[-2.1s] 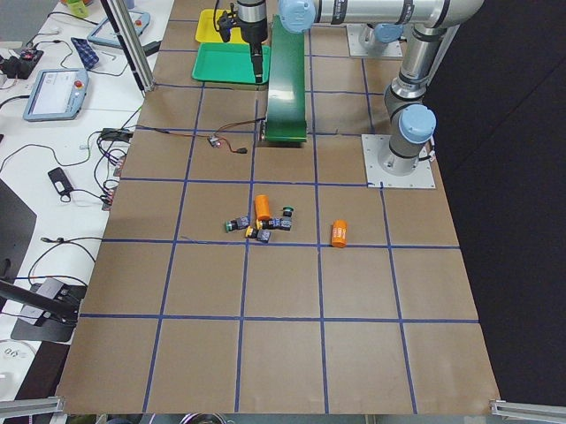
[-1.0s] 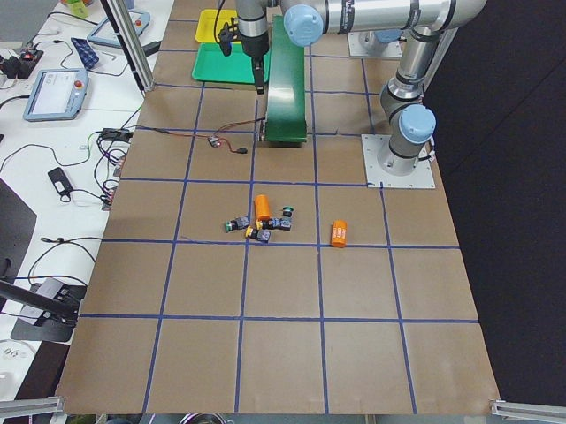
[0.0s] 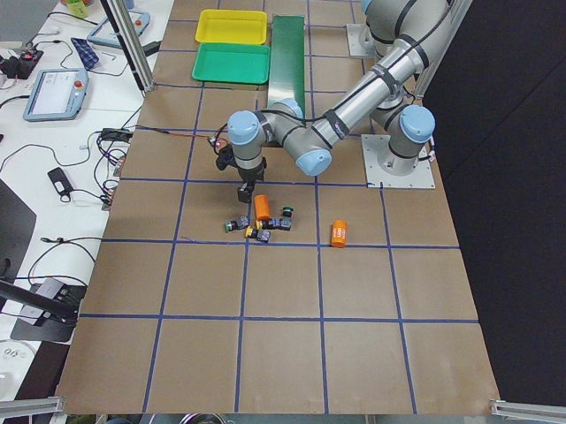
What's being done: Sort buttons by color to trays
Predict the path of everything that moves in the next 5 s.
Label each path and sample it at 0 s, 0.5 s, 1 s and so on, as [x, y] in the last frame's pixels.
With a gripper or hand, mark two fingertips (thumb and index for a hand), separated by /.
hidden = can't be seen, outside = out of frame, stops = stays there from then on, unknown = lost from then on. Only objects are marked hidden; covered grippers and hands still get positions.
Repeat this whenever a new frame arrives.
plain orange cylinder: [262, 208] [262, 208] [263, 206] [266, 180] [269, 153] [276, 129] [285, 119] [288, 115] [289, 110] [290, 106] [289, 103]
robot's left gripper: [250, 202]/[261, 182] [253, 208]/[268, 191] [256, 214]/[272, 198] [263, 213]/[271, 204] [262, 176]/[271, 167] [271, 128]/[281, 121] [282, 123]/[291, 115] [276, 120]/[291, 107] [285, 168]/[294, 147] [310, 220]/[310, 196] [322, 236]/[321, 212]

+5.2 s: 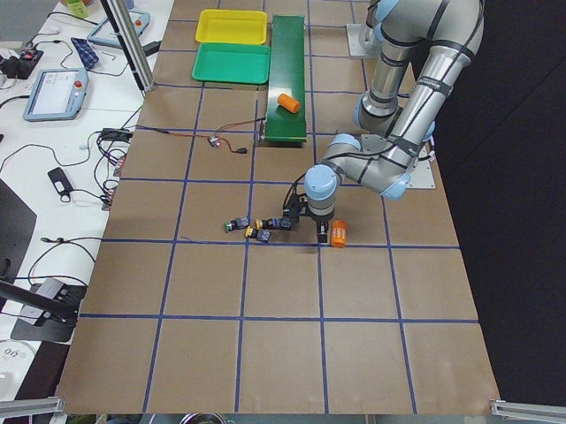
plain orange cylinder: [288, 102] [288, 100] [288, 97] [289, 95] [289, 91] [289, 88] [289, 85] [289, 83] [288, 81] hidden hidden
orange cylinder with white print: [339, 233] [339, 233] [339, 233] [342, 233] [334, 221] [310, 197] [294, 167] [287, 132] [280, 100] [286, 102] [289, 103]
robot's left gripper: [323, 238]/[323, 214] [330, 243]/[330, 218] [332, 242]/[332, 218] [339, 243]/[339, 220] [337, 241]/[341, 219] [307, 214]/[311, 192] [274, 172]/[276, 151] [268, 123]/[266, 106] [275, 109]/[278, 92] [284, 113]/[288, 97] [282, 112]/[285, 94]

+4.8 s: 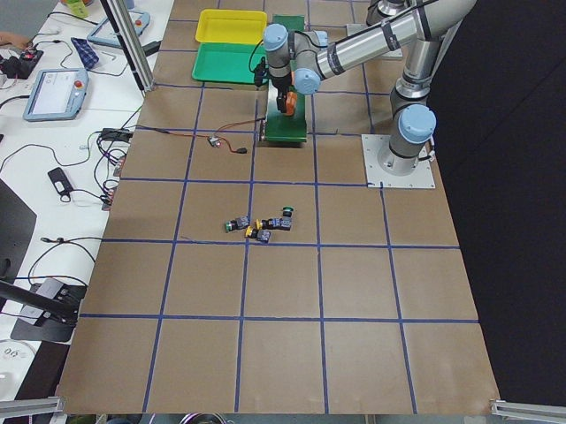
orange cylinder with white print: [290, 103] [288, 102] [286, 100] [286, 96] [285, 93] [285, 90] [285, 88] [285, 84] [286, 81] [287, 78] [287, 75]
green push button: [287, 218] [287, 218] [287, 218] [287, 218] [287, 218] [287, 218] [287, 218] [287, 218] [286, 197] [286, 161] [286, 124]
robot's left gripper: [284, 112]/[287, 95] [278, 126]/[280, 107] [279, 188]/[280, 166] [288, 225]/[289, 201] [288, 230]/[289, 206] [288, 231]/[290, 207] [286, 229]/[289, 206] [284, 227]/[288, 204] [285, 226]/[289, 206] [284, 201]/[286, 181] [285, 140]/[280, 124]

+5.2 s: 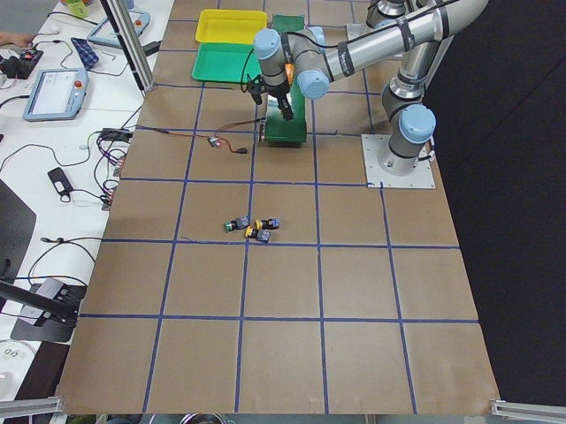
plain orange cylinder: hidden hidden hidden hidden [287, 39] [287, 37] [287, 34] [287, 31] [287, 28] stops
orange cylinder with white print: [287, 73] hidden hidden hidden [287, 63] [287, 60] [287, 58] [287, 55] [287, 53] hidden hidden
green push button: [286, 110] [288, 100] hidden hidden hidden hidden [288, 90] [288, 88] [288, 85] [288, 82] hidden
yellow push button: [268, 224] [268, 224] [268, 224] [268, 224] [268, 224] [268, 224] [268, 219] [267, 197] [270, 164] [279, 117] [283, 112]
human hand: [26, 46]/[34, 39] [34, 23]/[41, 26] [24, 17]/[41, 22] [12, 14]/[41, 18] [3, 11]/[41, 16] [8, 14]/[41, 19] [13, 17]/[40, 23] [18, 22]/[36, 30] [23, 30]/[33, 35] [27, 42]/[35, 36] [27, 42]/[35, 35]
robot's left gripper: [288, 121]/[282, 106] [291, 107]/[286, 93] [288, 108]/[289, 92] [277, 119]/[277, 101] [274, 180]/[271, 158] [278, 222]/[276, 198] [276, 235]/[274, 212] [276, 222]/[275, 213] [277, 164]/[276, 156] [288, 117]/[288, 110] [287, 116]/[287, 110]

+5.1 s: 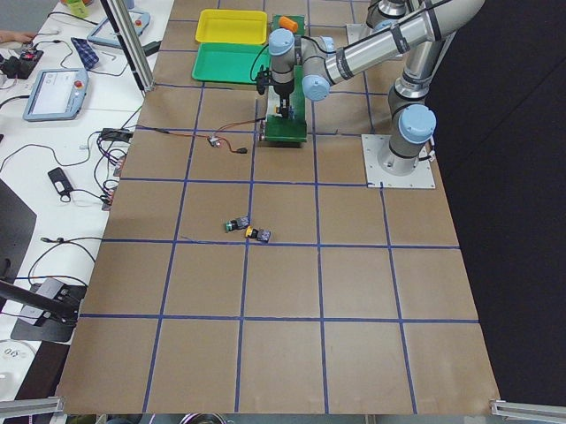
plain orange cylinder: [287, 24] [287, 22] [287, 20] [287, 18] [287, 15] [287, 14] [288, 11] [288, 9] hidden hidden hidden
orange cylinder with white print: hidden hidden [287, 41] [287, 39] [287, 36] [287, 34] [287, 32] [288, 29] [288, 27] stops
green push button: hidden hidden [288, 72] [288, 69] [288, 67] [288, 64] [288, 61] [288, 58] hidden hidden hidden
yellow push button: [284, 111] [283, 108] [282, 106] [282, 103] [282, 99] [282, 96] hidden hidden hidden hidden hidden
yellow push button: [257, 234] [257, 234] [257, 234] [257, 234] [257, 234] [257, 232] [260, 182] [264, 139] [270, 120] [276, 112] [279, 113]
robot's left gripper: [286, 117]/[286, 110] [275, 137]/[275, 119] [273, 192]/[274, 170] [264, 234]/[268, 211] [268, 244]/[272, 221] [268, 239]/[270, 228] [269, 195]/[271, 185] [275, 135]/[275, 127] [281, 117]/[282, 110] [287, 118]/[287, 110] [286, 120]/[285, 105]
robot's right gripper: outside outside outside outside [282, 2]/outside [294, 12]/[295, 0] [301, 22]/[298, 10] [302, 24]/[294, 13] [301, 31]/[287, 21] [302, 34]/[285, 26] [302, 36]/[283, 31]

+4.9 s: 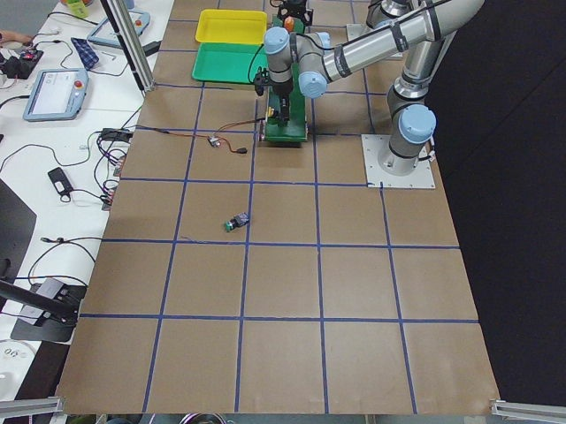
orange cylinder with white print: [288, 24] [288, 22] [287, 21] hidden hidden hidden hidden [293, 9] stops
green push button: hidden hidden [289, 46] [289, 43] [288, 40] [278, 37] [269, 33] [259, 37] [249, 52] stops
yellow push button: hidden hidden [283, 76] [283, 72] [283, 70] hidden hidden hidden hidden hidden [284, 52]
yellow push button: [279, 113] hidden hidden hidden [279, 99] [279, 96] [279, 94] [279, 91] [279, 87] [279, 84] [279, 81]
green push button: [236, 222] [236, 222] [236, 222] [236, 222] [238, 216] [249, 180] [260, 144] [270, 121] [280, 116] [282, 111] [282, 107]
robot's left gripper: [287, 120]/[287, 106] [271, 139]/[273, 120] [254, 200]/[257, 178] [246, 226]/[249, 204] [242, 230]/[244, 212] [249, 209]/[250, 199] [261, 155]/[263, 145] [280, 122]/[282, 113] [287, 118]/[289, 108] [269, 105]/[273, 87] [263, 83]/[267, 64]
robot's right gripper: [302, 36]/[284, 31] [300, 36]/[282, 32] [299, 38]/[281, 35] [298, 39]/[279, 37] [296, 41]/[279, 39] [290, 42]/[283, 41] [277, 36]/[270, 34] [259, 43]/[252, 42] [254, 50]/[246, 49] [258, 45]/[240, 42] [267, 34]/[249, 29]

